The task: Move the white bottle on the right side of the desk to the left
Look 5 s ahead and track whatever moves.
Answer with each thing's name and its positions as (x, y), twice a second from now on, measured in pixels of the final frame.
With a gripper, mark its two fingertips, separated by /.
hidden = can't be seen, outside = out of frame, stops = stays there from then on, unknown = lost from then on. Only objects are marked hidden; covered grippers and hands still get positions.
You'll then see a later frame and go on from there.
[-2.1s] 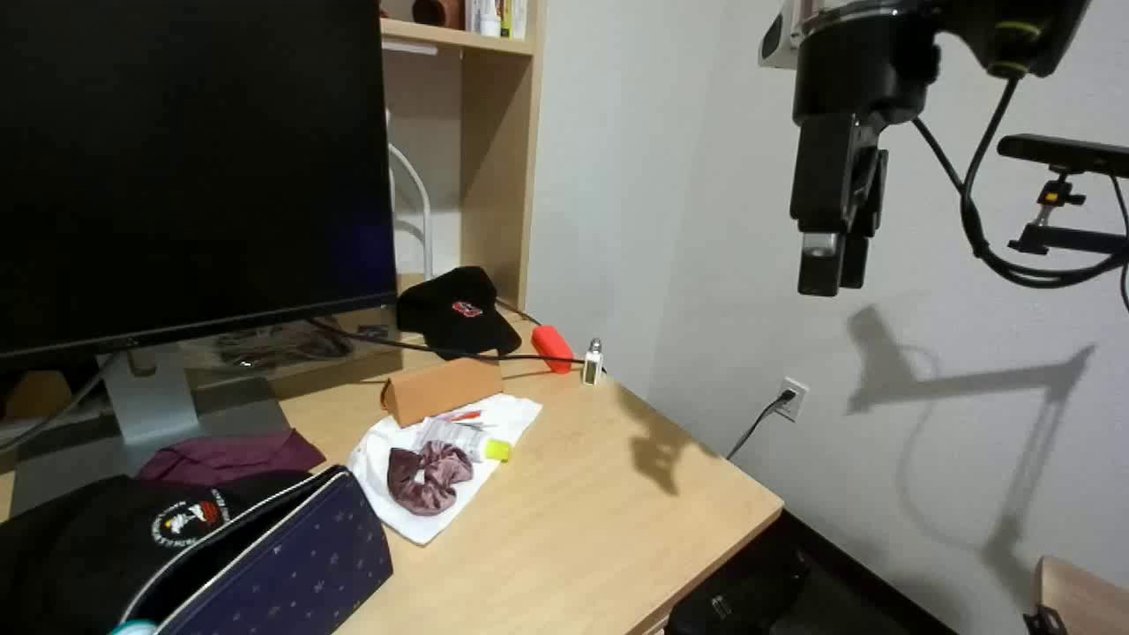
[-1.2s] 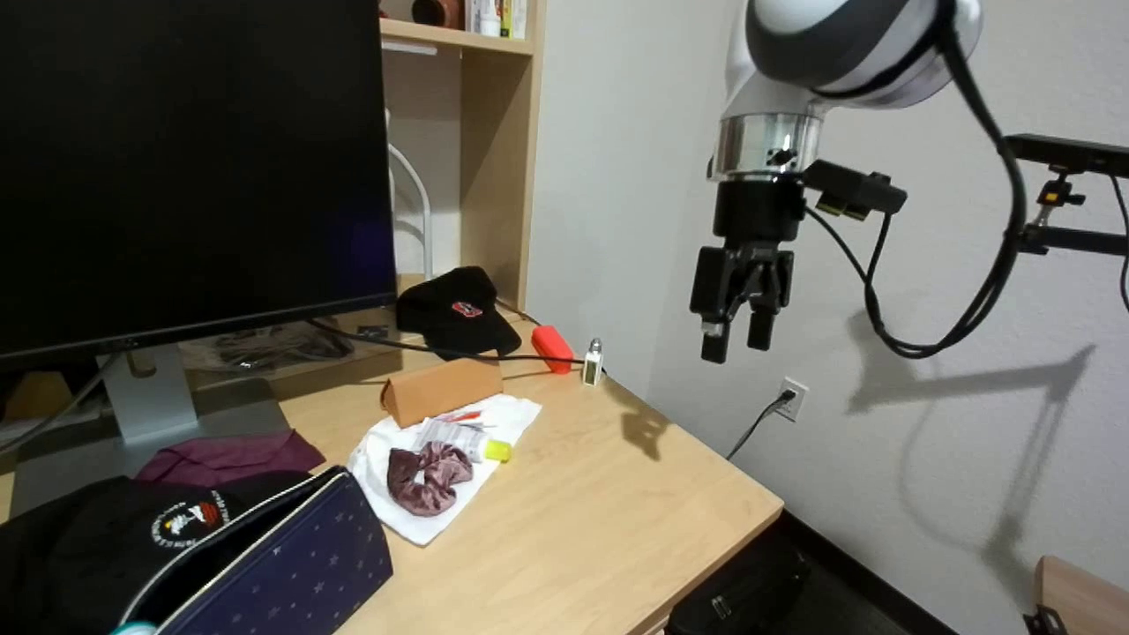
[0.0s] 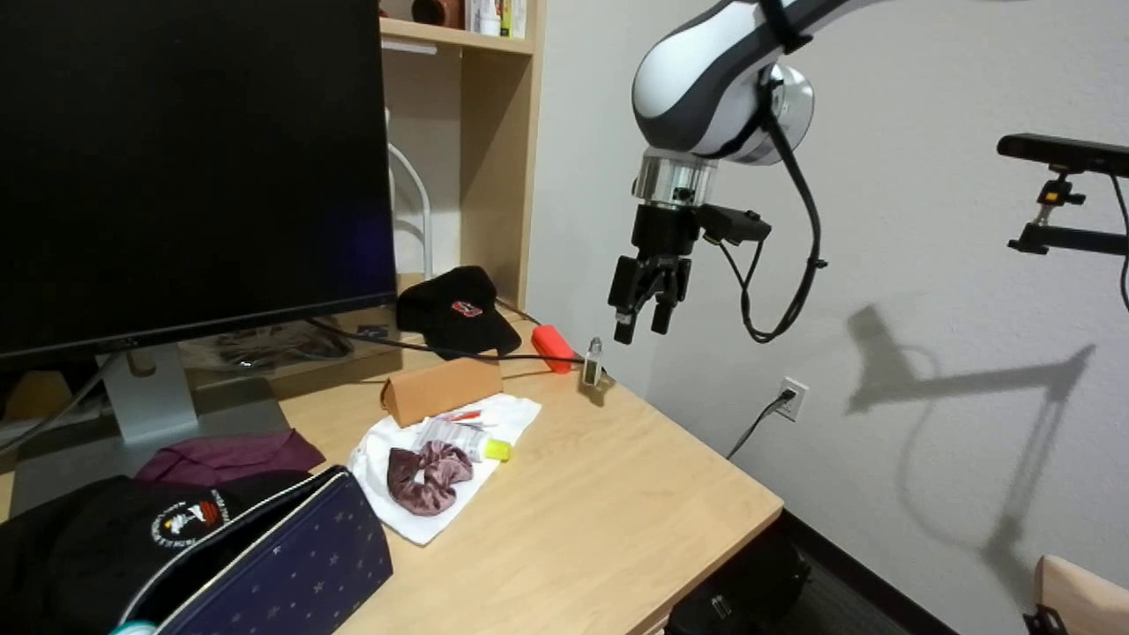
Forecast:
gripper: (659, 333)/(625, 342) (616, 331)/(587, 341) (608, 322)/(581, 336) (607, 332)/(582, 349) (602, 340)/(584, 353) (596, 345)/(588, 350) (595, 345)/(589, 349) (597, 344)/(584, 353) (606, 335)/(581, 351) (612, 342)/(590, 356) (609, 352)/(599, 359)

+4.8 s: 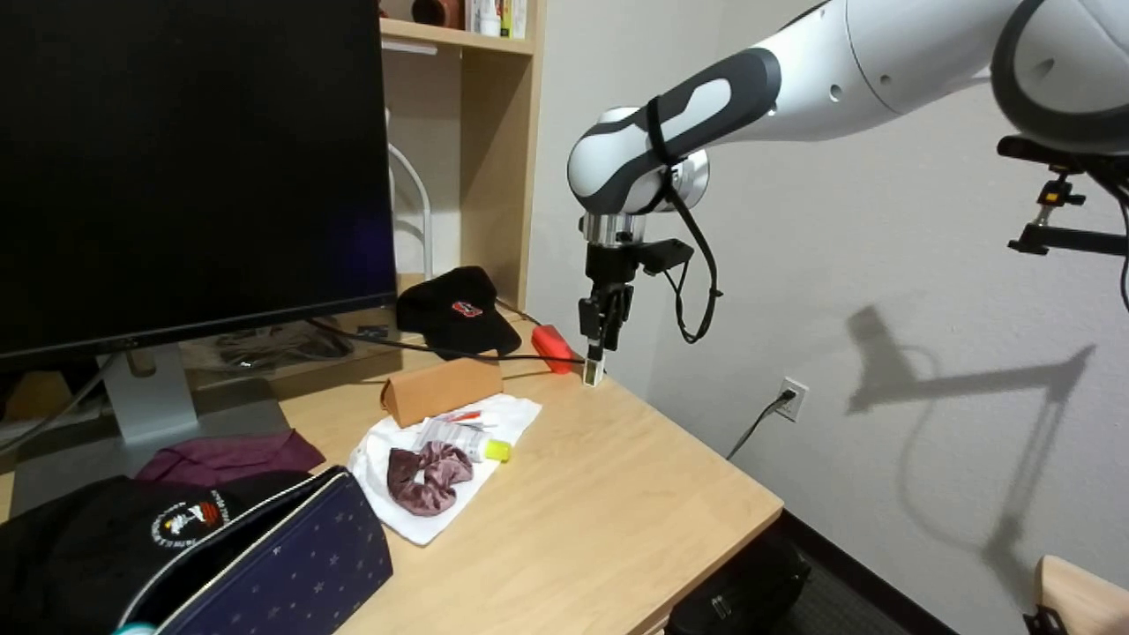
small white bottle: (595, 362) (593, 363) (591, 365) (586, 373) (575, 393) (573, 398) (553, 401) (530, 401) (519, 399) stops
gripper: (611, 349)/(596, 359) (606, 350)/(601, 354) (604, 351)/(599, 355) (599, 351)/(594, 356) (590, 373)/(586, 378) (592, 376)/(588, 381) (567, 383)/(563, 390) (541, 379)/(537, 386) (532, 382)/(528, 388) (537, 382)/(528, 393) (545, 362)/(518, 384)

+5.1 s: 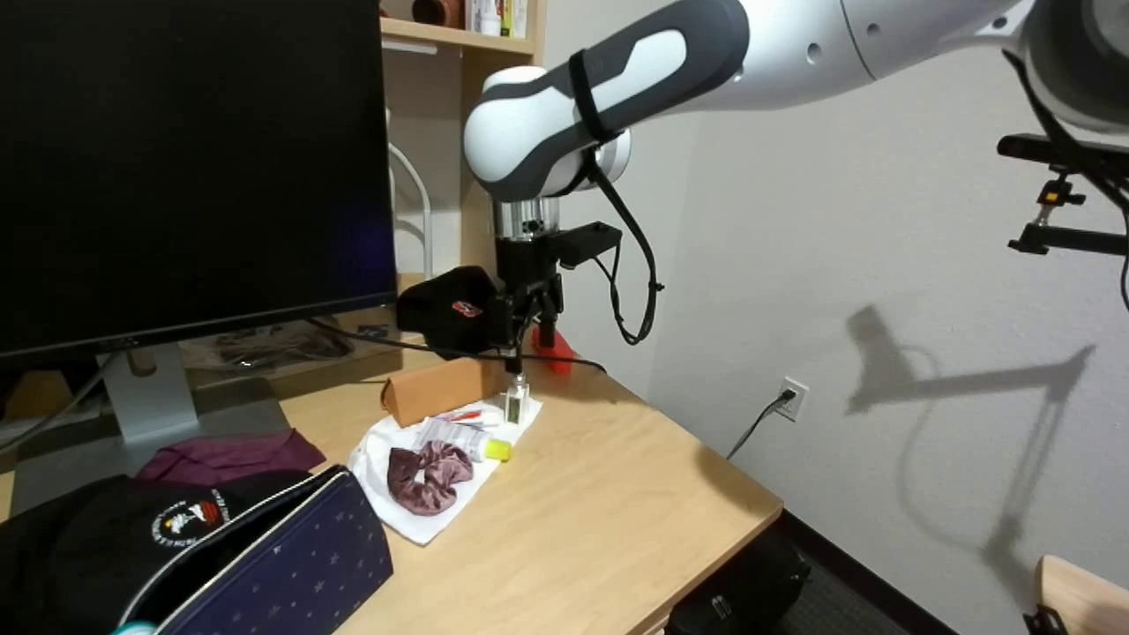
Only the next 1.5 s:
gripper: (549, 347)/(517, 371) (604, 306)/(565, 325) (659, 320)/(615, 335) (669, 346)/(622, 357)

